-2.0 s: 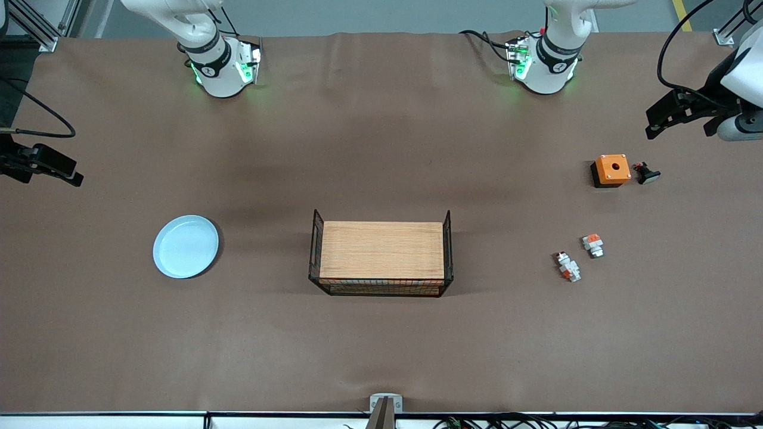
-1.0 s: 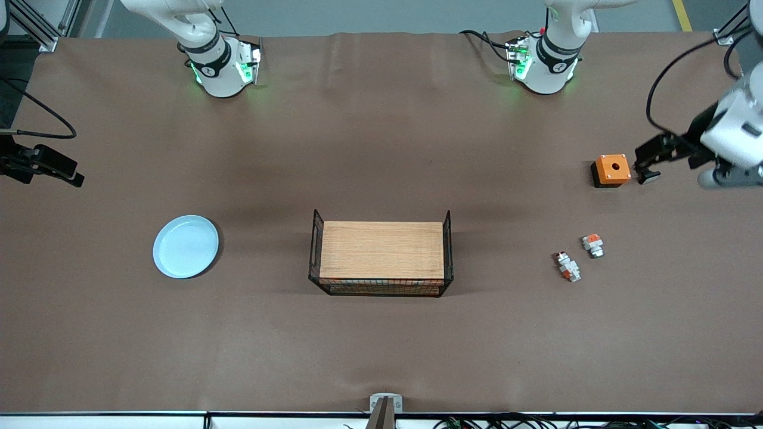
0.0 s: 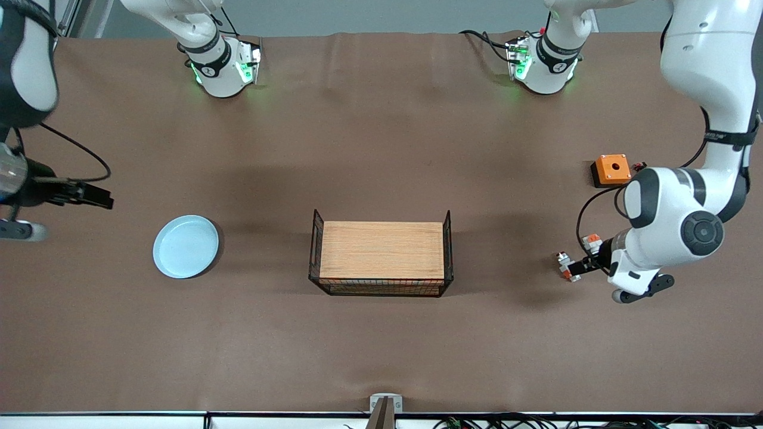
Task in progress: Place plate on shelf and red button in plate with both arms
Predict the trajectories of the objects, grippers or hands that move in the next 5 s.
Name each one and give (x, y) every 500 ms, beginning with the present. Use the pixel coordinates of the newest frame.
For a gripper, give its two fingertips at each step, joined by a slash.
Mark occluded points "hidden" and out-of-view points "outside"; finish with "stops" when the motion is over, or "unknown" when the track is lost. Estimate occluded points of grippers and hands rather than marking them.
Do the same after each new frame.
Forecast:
light blue plate: (186, 247) (186, 247) (186, 247) (186, 247) (186, 247) (186, 247) (186, 247) (186, 247) (190, 250) (195, 234) (215, 187)
red button with white body: (568, 267) (568, 267) (568, 267) (572, 267) (582, 265) (590, 259) (598, 247) (606, 237) (608, 234) (619, 228) (643, 223)
robot's left gripper: (572, 269)/(602, 257) (560, 279)/(586, 265) (560, 274)/(575, 266) (564, 274)/(573, 269) (582, 274)/(593, 269) (581, 265)/(592, 261) (588, 249)/(601, 245) (597, 243)/(611, 239) (598, 241)/(612, 237) (608, 234)/(621, 230) (636, 230)/(651, 226)
robot's right gripper: (65, 201)/(110, 204) (99, 205)/(138, 209) (104, 238)/(140, 241) (111, 254)/(145, 256) (130, 248)/(161, 250) (139, 244)/(167, 246) (151, 244)/(166, 246) (157, 244)/(165, 245) (159, 246)/(160, 247) (161, 231)/(162, 231) (177, 176)/(178, 177)

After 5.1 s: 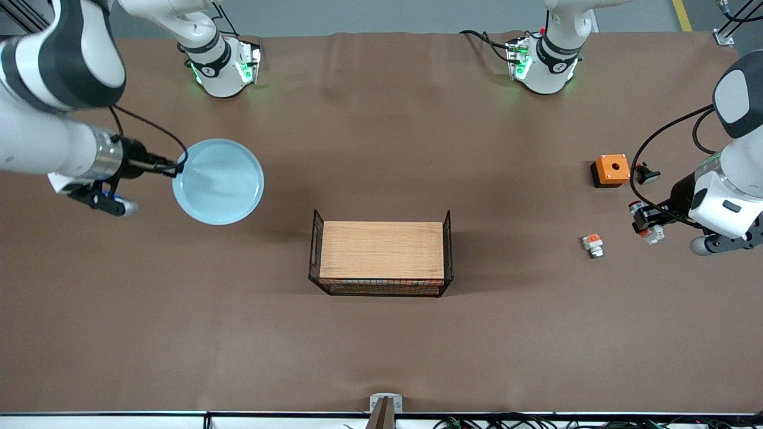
light blue plate: (218, 181) (292, 153) (364, 174) (383, 205) (382, 218) (381, 236) (383, 242) stops
red button with white body: (646, 223) (646, 223) (645, 223) (638, 223) (626, 222) (591, 215) (538, 201) (481, 201) (436, 214) (409, 219) (391, 223)
robot's left gripper: (636, 229)/(650, 226) (635, 229)/(649, 226) (635, 229)/(649, 226) (627, 228)/(642, 226) (616, 228)/(630, 226) (580, 220)/(594, 218) (529, 205)/(543, 201) (475, 207)/(488, 202) (426, 221)/(437, 215) (400, 227)/(411, 221) (384, 225)/(394, 219)
robot's right gripper: (180, 167)/(182, 168) (257, 124)/(258, 125) (347, 140)/(347, 141) (376, 168)/(376, 169) (378, 180)/(378, 181) (378, 199)/(378, 201) (378, 205)/(378, 208) (376, 208)/(378, 219) (368, 196)/(373, 228) (335, 166)/(349, 203) (259, 138)/(290, 169)

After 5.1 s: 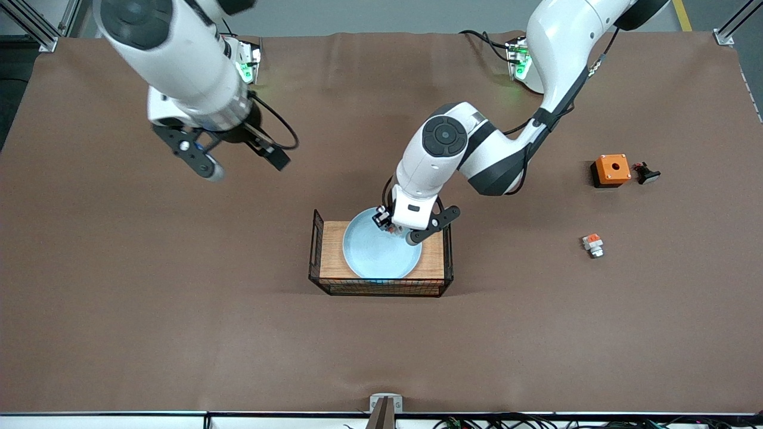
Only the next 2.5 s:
robot's left gripper: (384, 226)/(395, 219) (392, 237)/(422, 217) (505, 209)/(547, 193) (613, 170)/(666, 158) (638, 144)/(692, 137) (647, 126)/(700, 121)
robot's right gripper: (250, 135)/(282, 164) (171, 116)/(210, 136) (99, 130)/(139, 141) (47, 138)/(90, 145) (17, 144)/(66, 149) (23, 154)/(72, 158)

